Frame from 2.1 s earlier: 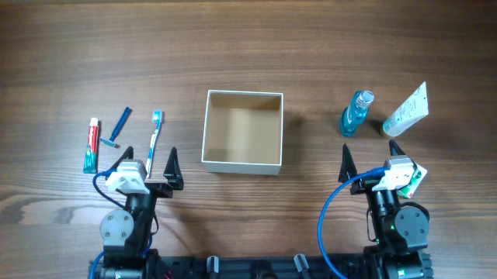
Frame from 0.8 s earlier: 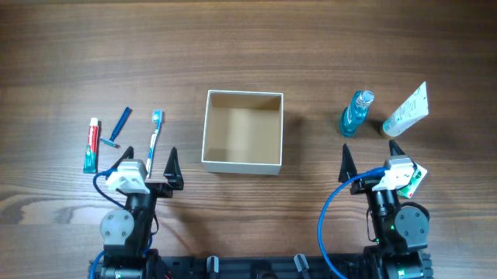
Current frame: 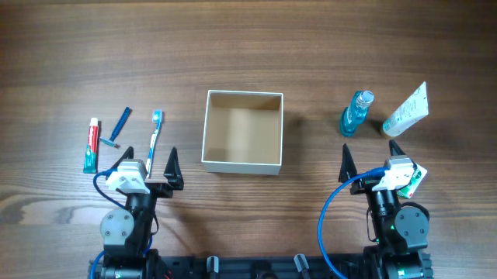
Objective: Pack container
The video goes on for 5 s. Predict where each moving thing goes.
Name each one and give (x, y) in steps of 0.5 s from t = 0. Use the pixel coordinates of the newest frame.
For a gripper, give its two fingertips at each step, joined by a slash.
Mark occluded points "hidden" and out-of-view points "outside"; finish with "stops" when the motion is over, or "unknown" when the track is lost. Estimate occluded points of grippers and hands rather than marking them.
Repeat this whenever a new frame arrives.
blue mouthwash bottle: (356, 114) (356, 114) (356, 114) (356, 114) (356, 114) (356, 114) (356, 114) (342, 108) (308, 95) (268, 90) (227, 110)
left gripper: (130, 146)/(174, 147) (125, 145)/(170, 145) (119, 143)/(167, 142) (118, 136)/(165, 130) (118, 127)/(163, 116) (118, 127)/(163, 116) (118, 127)/(163, 116) (115, 129)/(159, 117) (108, 135)/(150, 118) (102, 139)/(142, 118) (99, 139)/(139, 118)
right gripper: (345, 143)/(391, 140) (344, 143)/(391, 140) (344, 142)/(391, 140) (344, 119)/(390, 122) (344, 91)/(388, 99) (343, 94)/(380, 101) (346, 96)/(373, 102) (334, 95)/(356, 98) (301, 87)/(321, 88) (261, 86)/(280, 86) (218, 103)/(237, 102)

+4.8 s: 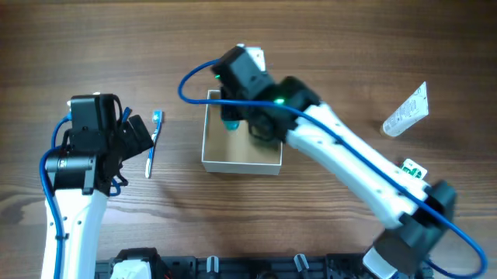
blue mouthwash bottle: (231, 108) (221, 113) stops
white lotion tube: (407, 112) (407, 112) (407, 112) (407, 112) (407, 112) (406, 112) (386, 97) (311, 95) (265, 95) (266, 99) (266, 100)
right gripper: (221, 101)/(241, 101) (212, 105)/(231, 104) (208, 106)/(237, 103) (358, 77)/(395, 95) (396, 86)/(431, 104) (403, 97)/(422, 108) (386, 85)/(399, 96) (308, 88)/(321, 92) (258, 91)/(273, 91) (268, 97)/(286, 100) (320, 119)/(345, 136)

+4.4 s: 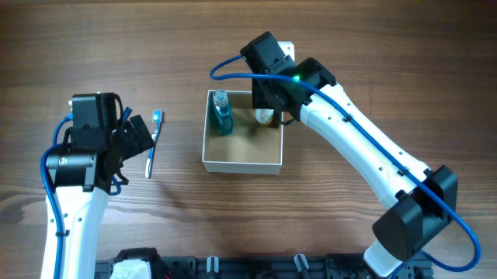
green soap box: hidden hidden hidden (408, 178) (407, 178) (404, 177) (398, 173) hidden hidden (256, 139) (256, 139)
left gripper: (99, 139)/(139, 118) (99, 139)/(139, 118) (99, 139)/(139, 118) (99, 139)/(139, 118) (99, 139)/(139, 118) (99, 139)/(139, 118) (99, 139)/(139, 118) (99, 139)/(139, 118) (99, 139)/(139, 118) (99, 139)/(139, 118) (115, 129)/(155, 116)
right gripper: (258, 93)/(274, 93) (310, 115)/(333, 129) (362, 137)/(392, 165) (401, 156)/(436, 194) (392, 164)/(423, 194) (393, 167)/(418, 189) (382, 162)/(404, 181) (335, 158)/(352, 162) (289, 154)/(301, 144) (252, 153)/(261, 128) (328, 125)/(361, 139)

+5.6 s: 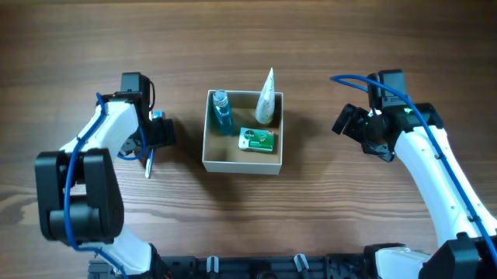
blue and white toothbrush: (154, 143) (155, 143) (156, 143) (171, 113) (222, 112) (249, 143) (250, 150) stops
blue razor: hidden hidden hidden hidden (117, 128) (117, 128) (117, 128) (117, 128) (130, 122) (146, 114) (162, 107)
left gripper: (143, 129)/(170, 127) (148, 128)/(166, 127) (152, 127)/(162, 126) (164, 111)/(176, 112) (214, 116)/(225, 123) (243, 137)/(252, 147) (133, 101)/(170, 102) (113, 106)/(145, 109) (128, 105)/(153, 108) (145, 99)/(164, 102) (162, 93)/(175, 96)
right gripper: (338, 122)/(381, 151) (338, 123)/(381, 152) (338, 123)/(381, 152) (338, 123)/(381, 152) (357, 121)/(397, 157) (370, 121)/(408, 161) (369, 122)/(410, 162) (368, 124)/(411, 163) (368, 125)/(412, 163) stops

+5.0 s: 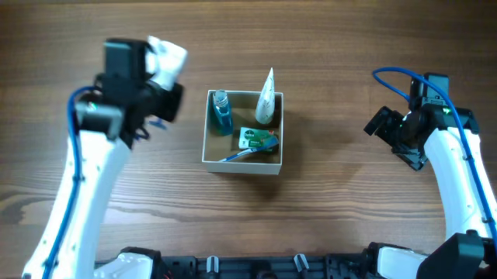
blue razor: (162, 107) hidden hidden (231, 138) (231, 138) (231, 138) (231, 138) (231, 138) (231, 138) hidden (230, 140)
red and green toothpaste tube: hidden hidden (92, 146) (92, 146) (92, 146) (93, 146) (97, 145) (132, 129) (181, 105) hidden (243, 145)
left gripper: (162, 93)/(175, 96) (206, 115)/(215, 121) (211, 128)/(222, 134) (61, 111)/(95, 96) (63, 119)/(93, 107) (84, 129)/(106, 122) (86, 129)/(102, 124) (123, 117)/(135, 116) (203, 113)/(214, 120) (209, 119)/(227, 127) (123, 78)/(169, 77)
right gripper: (367, 128)/(413, 164) (367, 129)/(414, 164) (367, 129)/(415, 164) (367, 129)/(415, 164) (367, 129)/(415, 164) (367, 129)/(415, 164) (367, 129)/(415, 164) (367, 129)/(415, 164) (367, 128)/(415, 162) (361, 113)/(408, 139) (345, 78)/(390, 82)

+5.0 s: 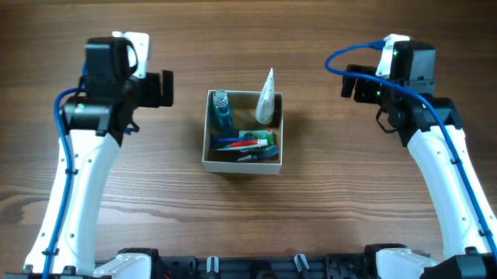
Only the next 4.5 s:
left gripper: (123, 78)/(169, 77) (113, 122)/(164, 120) (117, 143)/(165, 142) (117, 143)/(165, 142) (117, 143)/(165, 142) (117, 143)/(165, 142) (123, 140)/(170, 143) (129, 139)/(176, 145) (134, 143)/(179, 149) (134, 143)/(179, 149)
right gripper: (345, 78)/(390, 82) (362, 115)/(411, 124) (362, 157)/(407, 168) (350, 148)/(398, 146) (340, 145)/(387, 134) (337, 146)/(383, 136) stops

